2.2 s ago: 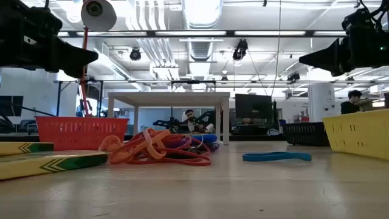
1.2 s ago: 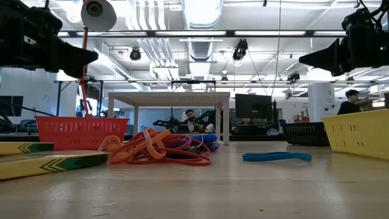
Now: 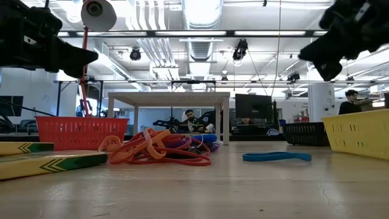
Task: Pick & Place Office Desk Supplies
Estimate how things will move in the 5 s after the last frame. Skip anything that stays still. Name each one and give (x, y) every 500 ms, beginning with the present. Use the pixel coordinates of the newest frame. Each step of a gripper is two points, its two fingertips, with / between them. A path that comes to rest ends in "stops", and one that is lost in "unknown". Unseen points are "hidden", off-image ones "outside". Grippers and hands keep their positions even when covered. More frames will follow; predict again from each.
yellow plastic basket: (361, 134) (361, 134) (361, 134) (289, 97) (215, 69) (196, 74) (195, 82) (195, 85) (196, 84) (197, 83) (199, 83)
robot's right gripper: (300, 56)/(299, 60) (327, 91)/(318, 95) (340, 126)/(328, 126) (298, 100)/(298, 100) (206, 43)/(206, 43) (213, 77)/(214, 77) (217, 82)/(220, 84) (221, 63)/(227, 67) (197, 67)/(201, 70) (196, 81)/(197, 82) (203, 77)/(203, 77)

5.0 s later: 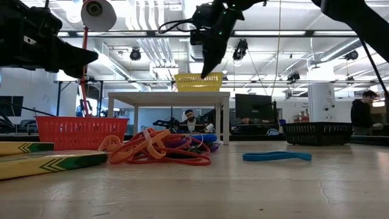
black plastic basket: (317, 134) (317, 134) (317, 134) (317, 134) (317, 134) (317, 134) (311, 112) (250, 64) (210, 50) (206, 64) (204, 74)
robot's right gripper: (203, 77)/(203, 77) (206, 79)/(206, 80) (211, 69)/(212, 70) (270, 46)/(268, 50) (329, 94)/(318, 96) (345, 130)/(331, 127) (330, 118)/(329, 118) (251, 34)/(251, 34) (202, 50)/(202, 50) (201, 64)/(201, 64) (202, 69)/(202, 69)

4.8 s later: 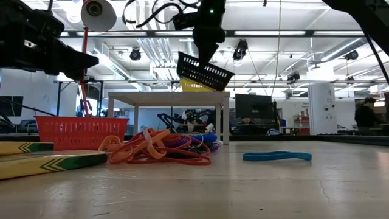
black plastic basket: (204, 72) (203, 76) (202, 80) stops
red plastic basket: (82, 134) (82, 134) (82, 134) (82, 134) (82, 134) (82, 134) (82, 134) (84, 134) (89, 133) (97, 117) (117, 38)
robot's left gripper: (98, 62)/(97, 61) (98, 62)/(97, 61) (98, 62)/(97, 61) (98, 62)/(97, 61) (98, 62)/(97, 61) (97, 58)/(96, 57) (86, 67)/(86, 67) (76, 94)/(78, 93) (78, 119)/(80, 119) (76, 127)/(76, 127) (100, 50)/(101, 49)
robot's right gripper: (203, 69)/(203, 69) (200, 71)/(200, 70) (197, 72)/(198, 70) (199, 34)/(200, 35) (222, 67)/(222, 69) (238, 79)/(237, 81) (236, 76)/(235, 77) (237, 76)/(236, 77) (236, 74)/(235, 75) (237, 75)/(236, 76) (242, 82)/(241, 83)

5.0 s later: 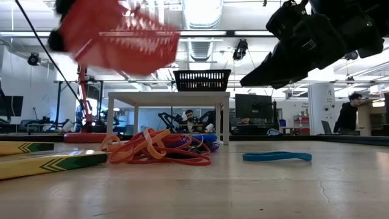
red plastic basket: (117, 38) (136, 63) (148, 79) (151, 82) stops
blue coil wristband: (202, 139) (202, 139) (202, 139) (202, 139) (202, 139) (202, 139) (201, 139) (202, 104) (226, 110) (255, 129) (253, 135)
black coil wristband: hidden hidden hidden hidden hidden hidden hidden (201, 103) (224, 121) (253, 144) (255, 145)
robot's left gripper: (100, 50)/(101, 49) (123, 60)/(123, 60) (133, 80)/(134, 80) (132, 83)/(137, 82) (131, 54)/(136, 50) (129, 28)/(132, 23) (130, 42)/(130, 31) (134, 64)/(136, 56) (135, 66)/(137, 58) stops
robot's right gripper: (242, 82)/(241, 83) (240, 76)/(239, 78) (239, 74)/(238, 76) (239, 74)/(238, 75) (238, 72)/(237, 74) (226, 84)/(222, 88) (193, 138)/(192, 136) (200, 116)/(200, 116) (216, 49)/(215, 50) (251, 128)/(250, 128) (257, 140)/(256, 138)

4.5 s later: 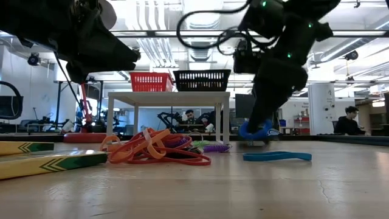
blue coil wristband: (255, 129) (253, 135) (251, 141) (252, 142) (253, 137) (235, 92) (202, 30) (207, 76) hidden hidden hidden
black coil wristband: (253, 144) (255, 145) (256, 146) (257, 147) (259, 147) stops
robot's right gripper: (251, 128)/(250, 128) (257, 140)/(256, 138) (254, 136)/(254, 136) (248, 132)/(248, 132) (256, 148)/(256, 148) (240, 105)/(240, 105) (191, 27)/(191, 28) (209, 82)/(209, 82) (200, 83)/(203, 83) (218, 38)/(219, 40) (280, 68)/(273, 73)

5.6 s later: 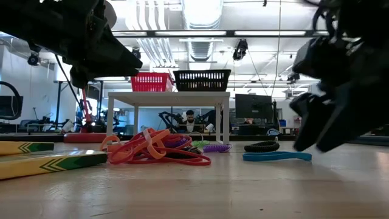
blue rubber band: (277, 156) (275, 156) (275, 117) (260, 59) (226, 59) (202, 69) hidden hidden hidden hidden hidden
robot's left gripper: (138, 73)/(141, 65) (138, 74)/(141, 66) (138, 74)/(141, 66) (138, 75)/(142, 68) (138, 76)/(141, 69) (137, 77)/(141, 70) (137, 77)/(141, 70) (137, 77)/(141, 70) (138, 77)/(141, 70) (32, 48)/(17, 36) outside
robot's right gripper: (317, 152)/(297, 151) (302, 164)/(290, 161) (305, 141)/(304, 141) (246, 6)/(246, 6) (217, 24)/(217, 24) (207, 72)/(207, 72) (202, 68)/(204, 69) (228, 42)/(230, 45) (257, 63)/(253, 66) (257, 73)/(252, 77) (235, 67)/(232, 69)

